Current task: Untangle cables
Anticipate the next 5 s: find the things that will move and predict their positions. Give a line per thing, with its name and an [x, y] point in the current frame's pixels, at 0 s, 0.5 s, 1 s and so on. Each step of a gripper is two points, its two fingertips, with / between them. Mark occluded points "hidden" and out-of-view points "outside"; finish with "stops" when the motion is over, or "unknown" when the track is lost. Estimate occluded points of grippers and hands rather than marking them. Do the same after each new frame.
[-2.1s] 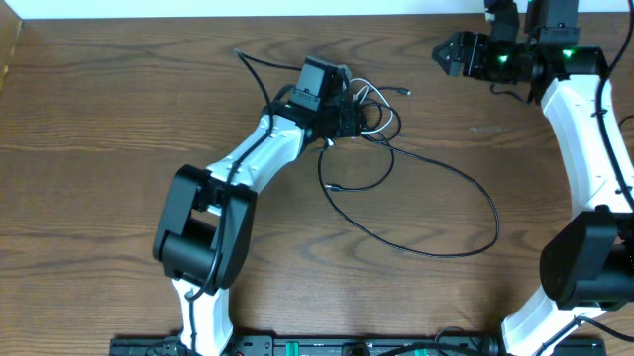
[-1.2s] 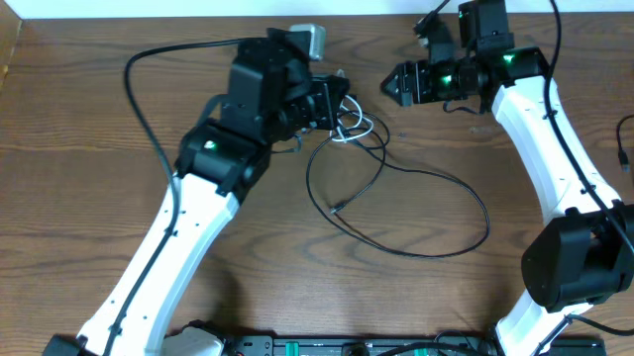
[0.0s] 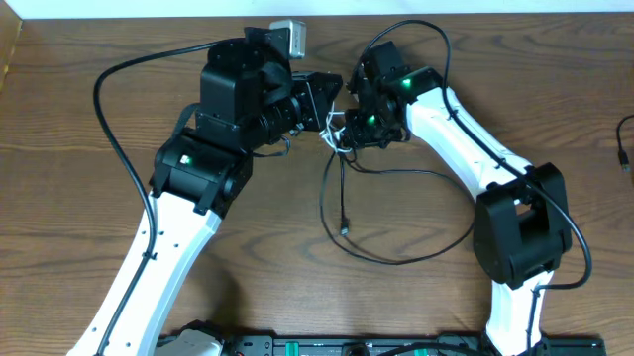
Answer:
black cable: [381, 188] [394, 181] [411, 172] [403, 172] [401, 173] [400, 172] [394, 170] [386, 175] [398, 171] stops
white cable: [335, 133] [352, 131] [371, 140] [361, 146] [358, 149] [356, 147] [351, 140] [352, 151] [364, 137] stops
robot's left gripper: [339, 79]/[340, 79] [289, 87]/[291, 87] [271, 118]/[273, 118] [320, 113]/[338, 112] [330, 111]/[345, 112] [334, 109]/[351, 110] [319, 103]/[336, 105] [329, 110]/[339, 115] [340, 106]/[341, 113] [320, 86]/[342, 87] [324, 83]/[344, 80]
robot's right gripper: [347, 141]/[356, 141] [359, 136]/[359, 136] [383, 121]/[383, 121] [371, 122]/[371, 122] [363, 126]/[363, 126] [355, 129]/[355, 129] [359, 126]/[359, 126] [363, 125]/[363, 125] [379, 113]/[379, 113] [371, 113]/[371, 113] [369, 106]/[369, 106]

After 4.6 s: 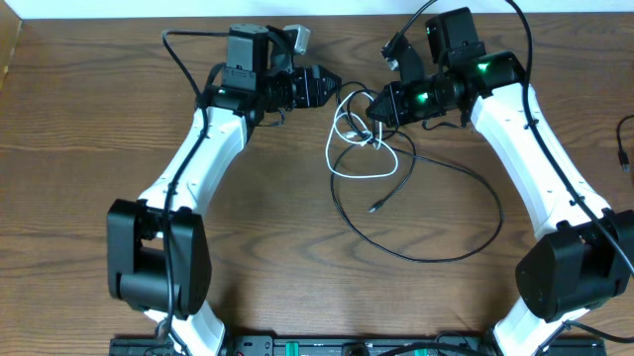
black cable: [400, 173] [400, 170] [400, 166] [396, 160] [392, 160] stops
white cable: [360, 136] [365, 135] [367, 131] [357, 124] [347, 124] [344, 125] stops
robot's left gripper: [317, 82]/[339, 82] [326, 89]/[345, 86] [312, 83]/[328, 80] [315, 99]/[335, 99] [318, 87]/[340, 85] [312, 100]/[336, 96] [301, 117]/[327, 112] [278, 119]/[303, 110] [278, 124]/[302, 115] [289, 128]/[314, 120] [289, 128]/[314, 120]
robot's right gripper: [369, 113]/[369, 113] [369, 105]/[369, 105] [372, 94]/[372, 94] [362, 96]/[362, 96] [353, 101]/[353, 101] [372, 97]/[376, 96] [361, 88]/[378, 86] [339, 110]/[339, 110] [336, 109]/[358, 103] [340, 97]/[367, 90] [342, 108]/[350, 105]

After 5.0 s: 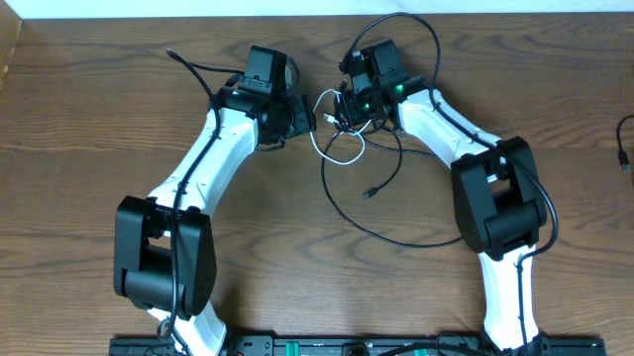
black cable: [392, 165] [392, 165] [392, 166] [392, 168] [390, 159] [385, 149] [392, 154] [401, 158] [407, 159] [403, 146] [402, 142]
white cable: [342, 125] [348, 125] [348, 125] [346, 125] [347, 108] [348, 92] [359, 97] [372, 99] [382, 97] [378, 78] [381, 75]
robot's left gripper: [289, 128]/[314, 120] [318, 107]/[341, 100] [319, 114]/[341, 107] [286, 112]/[307, 100] [287, 114]/[308, 101] [318, 102]/[337, 92] [318, 102]/[336, 91] [363, 106]/[382, 105] [363, 105]/[386, 104] [344, 95]/[368, 93] [345, 97]/[348, 97]
robot's right gripper: [342, 108]/[350, 105] [353, 78]/[353, 78] [366, 78]/[371, 77] [351, 109]/[360, 107] [330, 92]/[330, 92] [336, 59]/[336, 59] [360, 72]/[360, 72] [377, 62]/[377, 62] [374, 47]/[374, 47] [380, 32]/[380, 32] [391, 26]/[391, 26]

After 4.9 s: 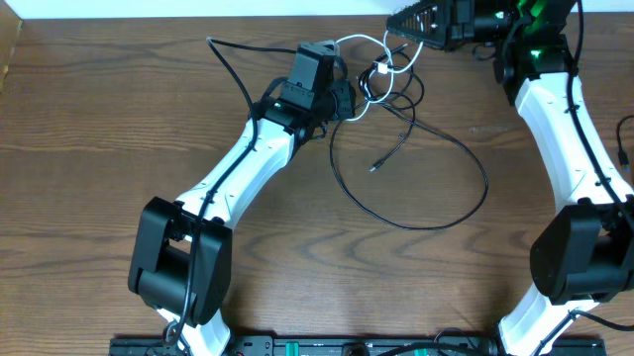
black cable: [401, 141] [404, 145] [408, 149] [400, 172] [395, 176] [394, 176] [394, 176] [382, 177] [374, 178] stops
white cable: [380, 72] [383, 84] [386, 96] [369, 165] [353, 176] [350, 174] [347, 177] [334, 172] [327, 169] stops
robot's left gripper: [340, 95]/[353, 94] [335, 101]/[337, 101] [335, 101]/[338, 101] [292, 87]/[296, 86] [280, 95]/[291, 92] [292, 106]/[310, 98] [273, 105]/[290, 94] [284, 106]/[304, 96] [276, 142]/[300, 132] [306, 157]/[333, 157] [319, 163]/[342, 164]
robot's right gripper: [390, 27]/[390, 27] [391, 40]/[391, 40] [416, 96]/[416, 96] [357, 193]/[357, 193] [336, 147]/[374, 138] [344, 132]/[367, 130] [332, 145]/[332, 145] [337, 56]/[337, 56] [369, 80]/[382, 79] [397, 82]/[414, 84] [418, 81]/[436, 84]

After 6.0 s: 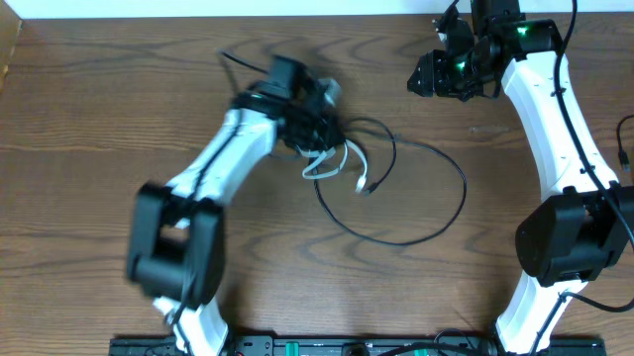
black cable: [376, 172] [361, 137] [346, 105] [340, 98] [343, 100] [346, 112] [361, 123] [429, 128] [422, 131] [403, 133] [405, 137]
white cable: [333, 160] [333, 109] [332, 65] [331, 59] [336, 61] [346, 76] [363, 98] [425, 121] [406, 125] [383, 128] [389, 134]
robot's left gripper: [343, 141]/[345, 141] [322, 76]/[323, 76] [323, 28]/[324, 28] [325, 26]/[326, 25] [331, 27]/[333, 26] [357, 43]/[358, 42] [322, 83]/[324, 82] [308, 90]/[330, 81] [333, 111]/[356, 106] [341, 130]/[362, 123] [345, 155]/[362, 147]
robot's right gripper: [408, 86]/[430, 88] [382, 75]/[398, 73] [356, 60]/[369, 53] [360, 57]/[372, 54] [354, 52]/[374, 47] [381, 42]/[382, 42] [453, 35]/[453, 35] [428, 37]/[428, 37] [394, 40]/[394, 40] [399, 43]/[399, 43] [401, 45]/[401, 45]

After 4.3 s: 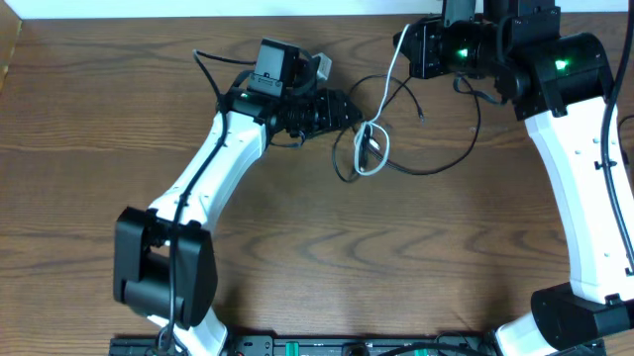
black cable: [401, 132] [405, 136] [405, 137] [330, 115] [294, 110] [284, 111] [283, 112] [283, 112] [287, 106] [295, 90] [303, 99]
white cable: [378, 125] [389, 133] [387, 134] [352, 97] [351, 94] [282, 116] [299, 104] [288, 110] [306, 107] [332, 109] [369, 104]
robot's left gripper: [339, 122]/[360, 116] [350, 141]/[369, 133] [361, 169]/[364, 168] [276, 78]/[277, 77] [260, 51]/[262, 50] [264, 34]/[265, 34] [264, 36]/[266, 35] [264, 36]/[266, 35] [264, 37]/[266, 36] [235, 31]/[236, 30] [169, 64]/[170, 63]
robot's right gripper: [397, 42]/[397, 42] [401, 44]/[401, 44] [402, 47]/[402, 47] [479, 63]/[479, 63] [471, 100]/[479, 102] [388, 44]/[413, 34] [312, 58]/[337, 54] [289, 70]/[318, 74] [262, 102]/[283, 105] [347, 104]/[347, 104] [455, 107]/[455, 107]

